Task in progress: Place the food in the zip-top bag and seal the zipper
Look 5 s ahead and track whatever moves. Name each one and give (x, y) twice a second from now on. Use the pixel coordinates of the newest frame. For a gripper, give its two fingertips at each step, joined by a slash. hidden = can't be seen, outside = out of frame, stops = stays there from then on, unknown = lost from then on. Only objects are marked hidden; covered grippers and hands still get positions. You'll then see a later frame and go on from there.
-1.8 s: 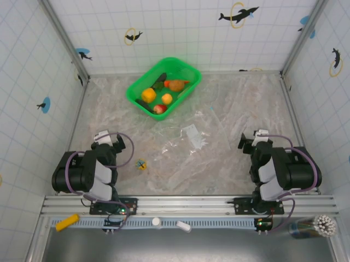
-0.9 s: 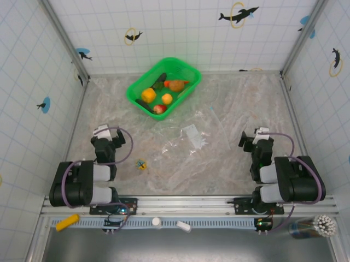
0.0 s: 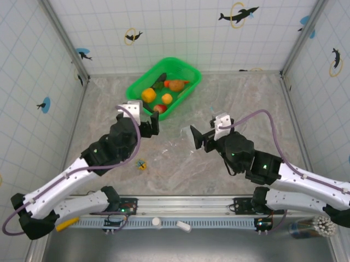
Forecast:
clear zip-top bag: (191, 136) (191, 136) (190, 137) (189, 137) (188, 137) (186, 136) (183, 137) (180, 138) (179, 138) (185, 137) (191, 135)
robot's left gripper: (134, 111)/(157, 113) (156, 103)/(171, 101) (170, 142)/(178, 141) (158, 154)/(164, 152) (159, 152)/(163, 151) (157, 151)/(162, 150) (154, 150)/(159, 149) (153, 149)/(158, 148) (149, 149)/(156, 147) (148, 106)/(157, 104) (147, 109)/(157, 107)
robot's right gripper: (192, 126)/(215, 116) (215, 120)/(236, 120) (216, 127)/(233, 129) (216, 129)/(229, 134) (215, 128)/(223, 133) (216, 128)/(219, 130) (213, 122)/(214, 123) (207, 124)/(209, 127) (210, 128)/(210, 128) (213, 51)/(213, 51) (185, 139)/(185, 139)

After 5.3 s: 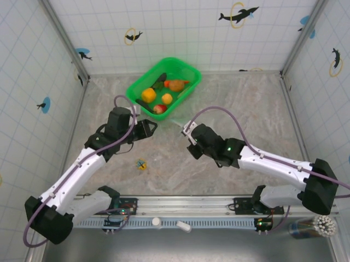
clear zip-top bag: (194, 134) (200, 131) (201, 131) (201, 133) (202, 134) (202, 135) (202, 135) (200, 133) (198, 131) (196, 123) (193, 113)
robot's left gripper: (148, 127)/(156, 125) (166, 141)/(172, 135) (180, 142)/(184, 139) (180, 141)/(184, 139) (182, 140)/(183, 140) (183, 140)/(183, 140) (181, 142)/(181, 142) (181, 143)/(181, 143) (180, 141)/(180, 141) (177, 125)/(177, 125) (170, 118)/(170, 118)
robot's right gripper: (190, 140)/(190, 140) (189, 143)/(189, 143) (186, 141)/(186, 141) (185, 144)/(186, 144) (186, 145)/(186, 145) (186, 145)/(191, 141) (186, 139)/(194, 134) (185, 145)/(192, 139) (187, 140)/(192, 135) (189, 113)/(189, 112) (198, 101)/(198, 101)

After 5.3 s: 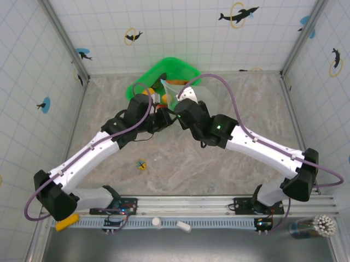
clear zip-top bag: (191, 106) (187, 109) (184, 109) (180, 108) (173, 105) (155, 97) (135, 100) (118, 94) (119, 101) (121, 107) (122, 111)
green plastic basket: (164, 88) (164, 88) (164, 88) (164, 88) (164, 88) (164, 88) (164, 88) (164, 88) (167, 91) (171, 93) (184, 101)
yellow bell pepper: (148, 96) (148, 96) (148, 96) (148, 96) (148, 96) (148, 96) (148, 96) (148, 96) (152, 99) (155, 103) (167, 111)
brown potato: (176, 85) (176, 85) (176, 85) (176, 85) (176, 85) (176, 85) (176, 85) (176, 85) (178, 86) (181, 88) (193, 94)
red apple: (160, 109) (160, 109) hidden hidden hidden (160, 109) (160, 109) (160, 109) (166, 112) (172, 115) (188, 123)
small orange fruit: (167, 99) (167, 99) (167, 99) (167, 99) (167, 99) (167, 99) (167, 99) (167, 99) (171, 101) (176, 103) (189, 110)
orange carrot with green leaves: (173, 83) (173, 83) (173, 83) (173, 83) (173, 83) (173, 83) (173, 83) (173, 83) (174, 85) (174, 87) (185, 94)
dark purple eggplant: (159, 82) (159, 82) (159, 82) (159, 82) (159, 82) (159, 82) (159, 82) (159, 82) (160, 85) (162, 88) (173, 96)
dark green cucumber: hidden hidden hidden hidden hidden (145, 106) (145, 106) (145, 106) (150, 110) (155, 113) (170, 123)
robot's left gripper: (172, 120)/(178, 116) (169, 115)/(170, 114) (169, 113)/(171, 112) (168, 117)/(169, 117) (160, 100)/(160, 100) (131, 95)/(131, 95) (131, 100)/(131, 100) (108, 89)/(108, 89) (105, 97)/(105, 97) (116, 108)/(116, 108) (117, 109)/(117, 109)
robot's right gripper: (188, 105)/(189, 105) (194, 110)/(194, 110) (195, 106)/(195, 106) (193, 106)/(193, 106) (188, 105)/(192, 105) (182, 97)/(196, 99) (155, 105)/(169, 101) (169, 89)/(184, 89) (166, 99)/(182, 103) (179, 103)/(191, 106) (203, 114)/(215, 116)

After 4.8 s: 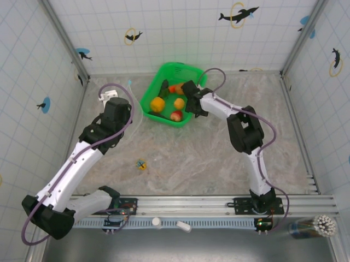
clear zip-top bag: (121, 111) (122, 110) (129, 112) (135, 114) (141, 117) (146, 121) (151, 125) (150, 127) (150, 124) (150, 120) (153, 125)
green plastic basket: (173, 94) (205, 111) (237, 118) (243, 119) (243, 119) (242, 114) (238, 113) (235, 123) (233, 127) stops
yellow bell pepper: (157, 105) (186, 121) (227, 128) (236, 128) (235, 128) (238, 126) (232, 121) (233, 130) hidden hidden (231, 138)
brown potato: (182, 88) (213, 104) (247, 113) (255, 114) (255, 114) (249, 107) (236, 104) (238, 114) (237, 117) (236, 117) hidden
red apple: (176, 116) (209, 136) (239, 144) (245, 145) (244, 145) hidden (249, 132) hidden hidden (245, 151) (245, 151)
small orange fruit: (179, 104) (208, 120) (246, 128) hidden hidden hidden (248, 120) (247, 133) hidden hidden hidden
orange carrot with green leaves: (175, 88) (205, 103) (239, 111) (246, 112) (247, 112) (241, 106) (227, 104) (227, 114) (228, 117) (227, 118) hidden
dark purple eggplant: (163, 90) (191, 104) (226, 109) (233, 110) (233, 109) (229, 106) (216, 105) (215, 113) hidden hidden (214, 118)
dark green cucumber: (159, 116) (190, 133) (221, 139) (226, 140) (226, 141) (233, 138) hidden hidden hidden (225, 156) (225, 156)
light green gourd: hidden (229, 116) hidden hidden hidden (256, 106) (248, 106) (249, 117) (249, 120) (248, 120) hidden
robot's left gripper: (117, 108)/(117, 108) (121, 108)/(121, 108) (134, 108)/(134, 108) (145, 113)/(145, 113) (149, 114)/(149, 114) (155, 119)/(155, 119) (161, 124)/(161, 124) (159, 126)/(159, 126) (159, 125)/(159, 125) (162, 114)/(162, 114) (163, 119)/(163, 119)
robot's right gripper: (192, 108)/(204, 111) (224, 128)/(237, 131) (258, 134)/(273, 143) (237, 111)/(257, 116) (214, 102)/(227, 108) (212, 116)/(217, 117) (207, 130)/(213, 130) (203, 140)/(208, 142) (192, 140)/(205, 140) (167, 129)/(181, 128) (182, 127)/(194, 126)

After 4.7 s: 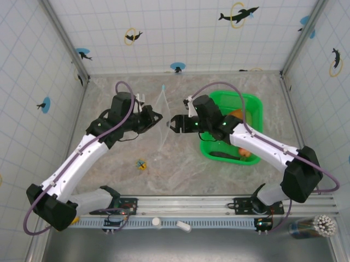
clear zip-top bag: (149, 121) (155, 128) (160, 127) (159, 127) (159, 128) (161, 124) (162, 119) (164, 115) (167, 117) (170, 119) (171, 121)
yellow bell pepper: hidden (231, 138) (231, 138) (231, 138) (231, 136) (226, 117) (188, 109) (180, 109) (182, 113) (182, 119) (173, 129)
robot's left gripper: (161, 117)/(162, 117) (167, 123)/(167, 123) (173, 122)/(173, 122) (172, 122)/(172, 122) (172, 124)/(172, 124) (174, 118)/(174, 118) (175, 114)/(175, 114) (175, 111)/(175, 110) (175, 105)/(175, 105) stops
robot's right gripper: (167, 125)/(180, 124) (198, 121)/(209, 121) (225, 125)/(244, 131) (225, 132)/(240, 140) (226, 134)/(238, 140) (217, 119)/(230, 122) (178, 111)/(187, 111) (175, 110)/(184, 110) (179, 119)/(197, 116) (176, 120)/(195, 117) (176, 115)/(192, 114)

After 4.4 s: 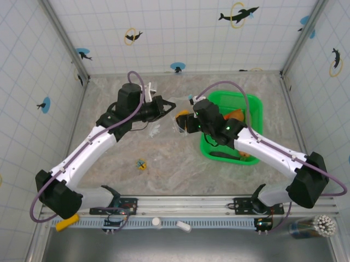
clear zip-top bag: (170, 118) (170, 120) (171, 122) (172, 124) (172, 127) (171, 130) (171, 133) (171, 133) (172, 130) stops
yellow bell pepper: (183, 117) (175, 127) (167, 137) (159, 147) (157, 148) (156, 148) (155, 149) (155, 149) (157, 147) stops
brown potato: (236, 117) hidden hidden hidden hidden hidden (237, 116) (233, 102) (192, 121) (184, 128) (176, 136)
robot's left gripper: (175, 106)/(175, 105) (175, 106)/(175, 106) (172, 107)/(172, 107) (181, 106)/(181, 106) (186, 118)/(186, 118) (185, 120)/(185, 120) (183, 121)/(184, 121) (183, 121)/(183, 121) (183, 117)/(183, 117) stops
robot's right gripper: (177, 119)/(197, 116) (173, 117)/(190, 115) (184, 109)/(198, 108) (217, 112)/(232, 116) (232, 118)/(247, 126) (230, 114)/(242, 122) (234, 114)/(242, 120) (230, 103)/(237, 106) (191, 123)/(197, 122) (190, 129)/(199, 128) (182, 126)/(199, 125)

